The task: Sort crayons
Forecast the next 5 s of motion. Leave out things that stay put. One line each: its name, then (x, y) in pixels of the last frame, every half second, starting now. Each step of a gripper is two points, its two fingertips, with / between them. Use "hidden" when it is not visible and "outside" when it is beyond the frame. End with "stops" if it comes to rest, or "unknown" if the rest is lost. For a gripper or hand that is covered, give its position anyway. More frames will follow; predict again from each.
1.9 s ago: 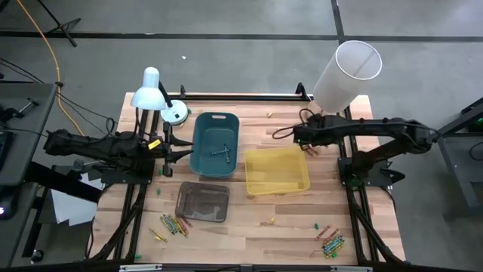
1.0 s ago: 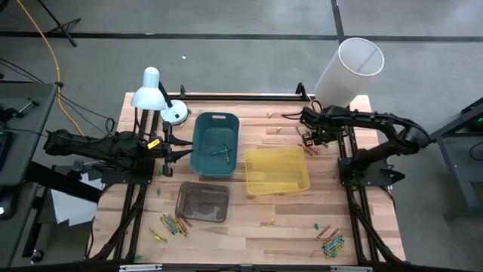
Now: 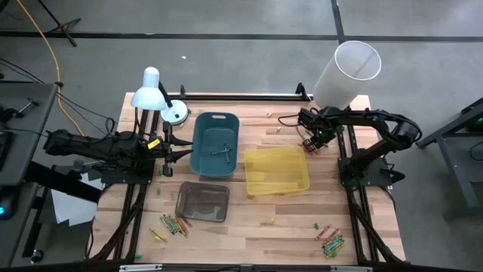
blue crayon: hidden hidden hidden hidden (258, 147) (255, 149) (251, 151) (246, 154) (242, 149) (227, 134) hidden
robot's right gripper: (319, 145)/(324, 142) (320, 147)/(324, 144) (323, 148)/(324, 148) (324, 145)/(324, 144) (280, 147)/(280, 147) (244, 153)/(244, 153) (243, 152)/(243, 152) (243, 154)/(243, 154) (243, 150)/(243, 150) (219, 140)/(219, 139) (222, 150)/(223, 146)

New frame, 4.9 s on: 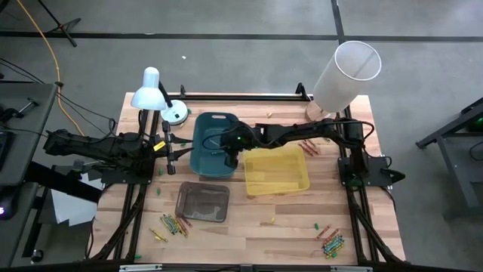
robot's left gripper: (194, 142)/(194, 148) (194, 142)/(195, 148) (194, 142)/(194, 148) (193, 141)/(194, 146) (194, 143)/(194, 149) (184, 205)/(179, 210) (163, 219)/(160, 224) (163, 217)/(160, 222) stops
robot's right gripper: (220, 148)/(220, 146) (237, 155)/(238, 145) (266, 156)/(270, 147) stops

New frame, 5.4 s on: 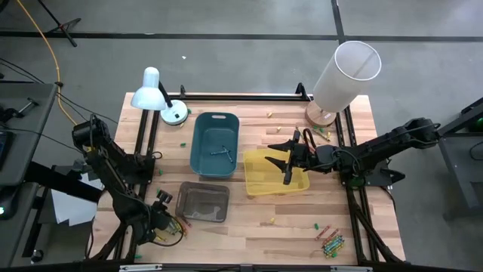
blue crayon: (171, 224) (171, 224) (172, 223) (165, 217) (208, 184) (217, 171) (226, 159) (232, 151) stops
robot's left gripper: (165, 214)/(163, 219) (167, 216)/(164, 220) (162, 220)/(162, 220) (164, 228)/(164, 228) (210, 184)/(210, 184) (217, 153)/(217, 153) (226, 150)/(226, 150) stops
robot's right gripper: (265, 157)/(267, 147) (265, 157)/(267, 147) (265, 157)/(267, 147) (265, 157)/(268, 147) (265, 156)/(268, 146) (261, 151)/(264, 141) (235, 146)/(237, 136) (227, 150)/(230, 140) (226, 150)/(228, 141) (226, 149)/(228, 140) (226, 150)/(227, 145)

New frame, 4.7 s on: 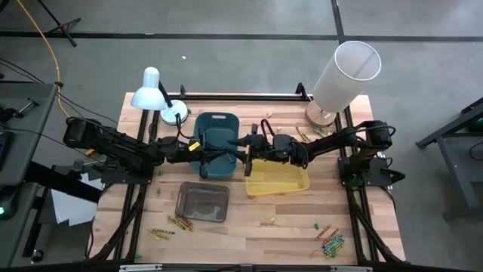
blue crayon: (232, 151) (232, 151) (232, 152) (232, 152) (227, 149) (212, 143) (211, 142) (217, 140) (222, 138) (225, 136) (229, 134)
robot's left gripper: (227, 151)/(227, 151) (227, 151)/(227, 151) (232, 157)/(232, 157) (230, 155)/(230, 155) (226, 146)/(226, 146) (212, 145)/(212, 145) (212, 147)/(212, 148) (215, 144)/(218, 149) (209, 151)/(209, 157) (187, 148)/(186, 154) (192, 149)/(191, 155)
robot's right gripper: (226, 150)/(227, 144) (225, 151)/(226, 146) (225, 152)/(226, 146) (226, 152)/(226, 147) (229, 150)/(230, 145) (233, 147)/(235, 142) (234, 147)/(235, 142) (234, 148)/(235, 142) (233, 152)/(234, 146) (233, 152)/(234, 147) (235, 163)/(235, 157)

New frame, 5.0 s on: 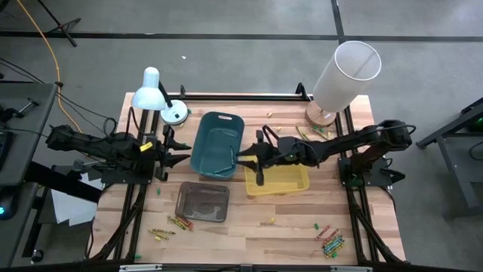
robot's right gripper: (235, 163)/(235, 157) (263, 196)/(263, 190) (295, 229)/(296, 224) (325, 236)/(325, 231) (329, 237)/(329, 232) (327, 234)/(326, 229) (327, 233)/(325, 229) (326, 233)/(325, 229) (325, 233)/(324, 229) (324, 232)/(324, 230) (323, 230)/(323, 229)

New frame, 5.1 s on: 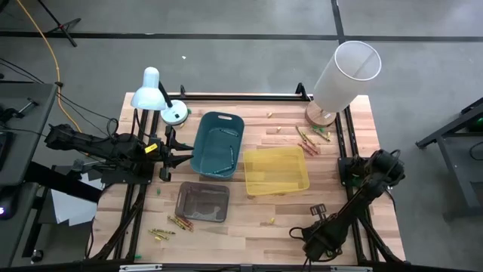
red crayon: hidden hidden (251, 227) (237, 199) (255, 180) (266, 163) (255, 158) (256, 157) hidden hidden hidden
robot's right gripper: (323, 230)/(323, 230) (311, 234)/(311, 234) (255, 232)/(255, 232) (233, 195)/(233, 195) (260, 181)/(260, 181) (263, 160)/(263, 160) (254, 158)/(254, 157) (254, 157)/(254, 157) (262, 159)/(262, 159) (263, 166)/(263, 166) (263, 166)/(263, 165)

